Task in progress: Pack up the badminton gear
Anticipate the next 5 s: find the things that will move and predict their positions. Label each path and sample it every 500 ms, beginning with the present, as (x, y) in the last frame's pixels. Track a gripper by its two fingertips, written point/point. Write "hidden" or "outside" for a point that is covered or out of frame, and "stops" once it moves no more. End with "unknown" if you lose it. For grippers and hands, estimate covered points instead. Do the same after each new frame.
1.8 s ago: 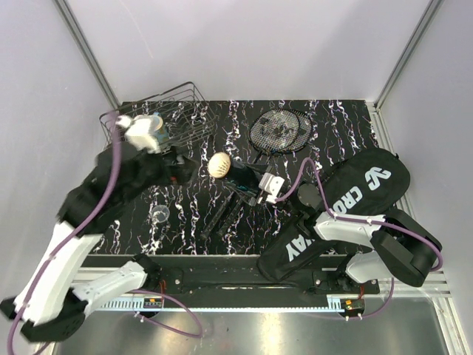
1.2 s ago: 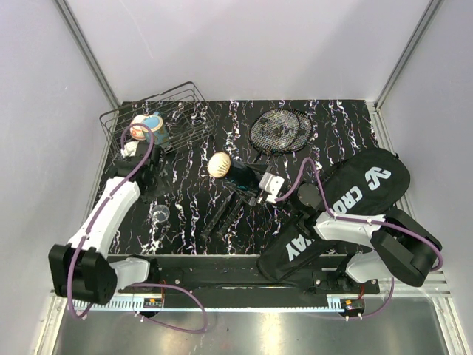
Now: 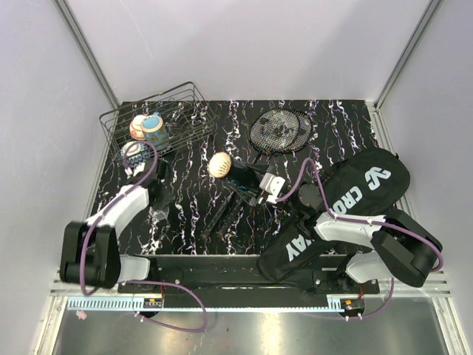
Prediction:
black shuttlecock tube: (239, 177) (236, 180) (234, 181) (234, 183) (235, 186) (236, 187) (236, 186) (236, 186) (236, 186) (239, 192) (247, 201)
clear round tube lid: (160, 214) (175, 150) (207, 167) (209, 173) (212, 179) (213, 181) (212, 179) (212, 178) (212, 180) (217, 188) (226, 199)
left gripper: (167, 210)/(154, 214) (184, 153)/(179, 158) (214, 171)/(210, 176) (217, 176)/(213, 181) (219, 184)/(216, 188) (219, 188)/(216, 192) (217, 184)/(213, 188) (219, 182)/(215, 186) (218, 187)/(215, 191) (222, 195)/(219, 199) (230, 206)/(226, 211)
right gripper: (245, 166)/(231, 189) (241, 167)/(228, 191) (237, 169)/(226, 193) (236, 170)/(226, 194) (236, 173)/(227, 197) (236, 174)/(228, 199) (236, 173)/(228, 198) (236, 172)/(228, 198) (236, 173)/(228, 198) (239, 178)/(232, 204) (247, 186)/(242, 213)

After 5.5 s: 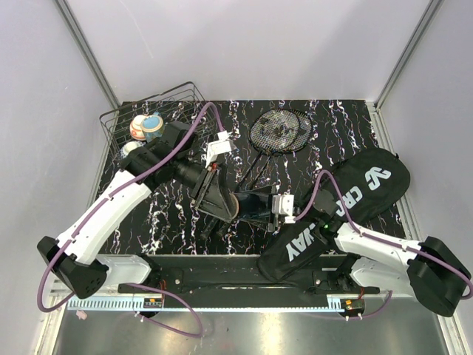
black shuttlecock tube: (252, 206) (245, 203) (229, 189) (214, 147) (192, 170) (183, 175) (169, 173) stops
clear round tube lid: (231, 206) (228, 203) (209, 182) (232, 89) (221, 119) (213, 137) (208, 141) (208, 142) hidden hidden hidden
left gripper: (234, 213)/(229, 220) (232, 211)/(227, 218) (207, 185)/(197, 193) (161, 185)/(152, 211) (158, 191)/(149, 219) (161, 194)/(152, 222) (166, 194)/(156, 224) (189, 186)/(179, 212) (226, 164)/(224, 181) (258, 147)/(261, 156) (268, 146)/(270, 156)
right gripper: (251, 191)/(248, 220) (246, 188)/(242, 215) (234, 175)/(225, 201) (209, 119)/(218, 145) (194, 140)/(207, 157) (190, 152)/(200, 166) (194, 151)/(197, 170) (226, 158)/(224, 180) (277, 172)/(279, 188) (317, 183)/(323, 193) (313, 182)/(319, 189)

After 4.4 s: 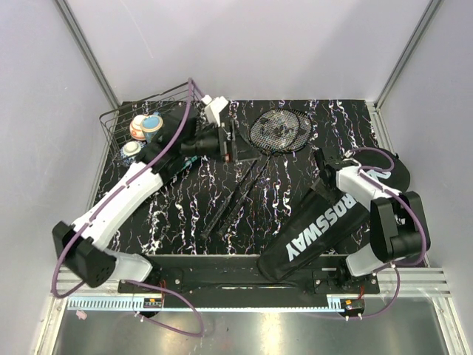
black Crossway racket bag: (337, 210) (336, 210) (323, 204) (305, 196) (288, 189) (279, 185) (273, 181) (272, 182) (273, 188) (276, 198) (285, 199)
left gripper: (256, 147)/(259, 156) (265, 147)/(269, 156) (271, 154)/(273, 165) (276, 164)/(275, 177) (281, 173)/(278, 189) (279, 165)/(276, 181) (275, 153)/(272, 169) (277, 156)/(274, 170) (280, 160)/(277, 174) (285, 167)/(281, 182) (293, 166)/(288, 182)
right gripper: (318, 183)/(324, 194) (314, 182)/(320, 190) (307, 179)/(312, 185) (298, 175)/(302, 181) (289, 172)/(292, 176) (289, 174)/(291, 177) (292, 176)/(294, 179) (283, 172)/(286, 177) (280, 163)/(284, 169) (285, 161)/(289, 167) (299, 165)/(302, 170)

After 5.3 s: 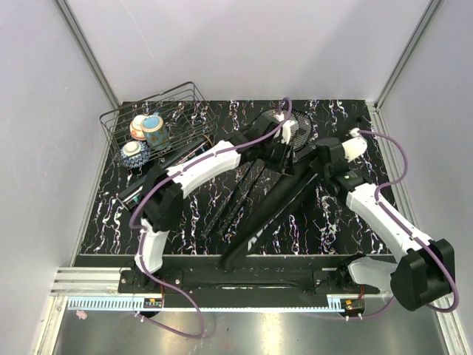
black Crossway racket bag: (293, 193) (305, 184) (314, 190) (312, 193) (311, 195) (310, 194) (312, 193) (315, 188) (316, 185) (315, 184) (312, 178)
black badminton racket: (250, 169) (250, 169) (250, 169) (250, 169) (249, 168) (240, 162) (248, 144) (251, 173) (253, 187) (257, 194) (262, 190)
left gripper: (299, 159)/(293, 176) (300, 148)/(293, 167) (263, 153)/(256, 169) (251, 167)/(240, 176) (248, 179)/(237, 181) (239, 172)/(231, 174) (236, 172)/(230, 177) (235, 197)/(230, 200) (236, 209)/(232, 213) (238, 214)/(235, 217) (246, 205)/(243, 209)
right gripper: (311, 163)/(314, 167) (324, 158)/(327, 163) (322, 153)/(325, 156) (320, 154)/(323, 158) (317, 155)/(320, 158) (316, 156)/(319, 160) (321, 152)/(324, 156) (327, 150)/(330, 153) (330, 148)/(333, 152) (334, 147)/(337, 151) (337, 145)/(339, 149)

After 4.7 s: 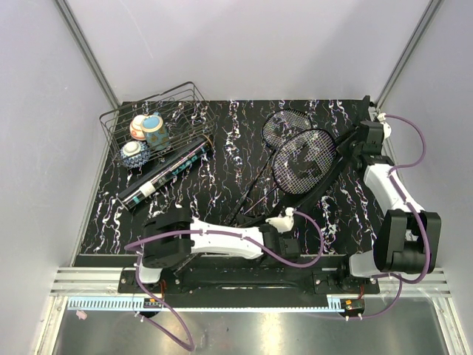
black Crossway racket bag: (314, 183) (311, 174) (306, 172) (305, 172) (303, 175) (303, 174) (307, 167) (311, 165) (307, 178) (305, 182) (309, 177)
black badminton racket: (259, 195) (264, 187) (262, 184) (261, 184) (257, 186) (253, 186) (255, 183) (257, 184) (249, 195) (246, 202) (258, 195)
left gripper: (239, 214)/(236, 218) (251, 199)/(248, 204) (247, 198)/(244, 203) (243, 202)/(240, 207) (237, 204)/(233, 208) (227, 205)/(223, 209) (225, 203)/(221, 207) (229, 204)/(226, 208) (220, 216)/(216, 220) (222, 220)/(218, 225) (244, 211)/(241, 215)
right gripper: (337, 146)/(340, 150) (336, 144)/(339, 148) (329, 143)/(332, 147) (327, 140)/(329, 144) (325, 142)/(327, 146) (322, 143)/(324, 147) (321, 142)/(323, 146) (320, 141)/(322, 145) (317, 146)/(319, 150) (317, 146)/(319, 150) (319, 143)/(321, 146)

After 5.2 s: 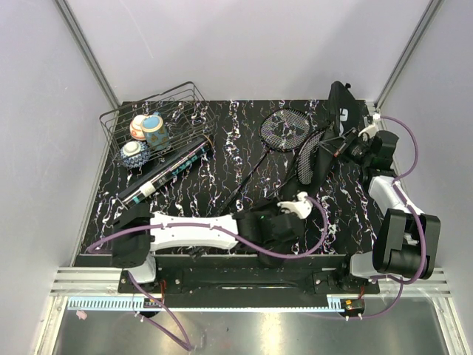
black Crossway racket bag: (311, 175) (317, 161) (313, 156) (303, 167) (291, 178) (287, 193) (285, 201) stops
black badminton racket: (264, 192) (278, 181) (279, 184) (275, 191) (269, 198) (255, 214) (254, 218) (254, 219) (254, 219) (249, 221) (249, 218)
left gripper: (253, 206)/(251, 211) (273, 187)/(270, 192) (273, 191)/(270, 195) (267, 198)/(263, 202) (259, 206)/(256, 210) (256, 214)/(252, 219) (261, 204)/(252, 218) (267, 201)/(255, 221) (272, 216)/(259, 231) (270, 215)/(259, 228) (270, 213)/(264, 221)
right gripper: (319, 142)/(321, 145) (325, 135)/(327, 139) (322, 140)/(324, 143) (317, 148)/(319, 152) (310, 157)/(312, 160) (307, 168)/(309, 171) (305, 173)/(307, 176) stops

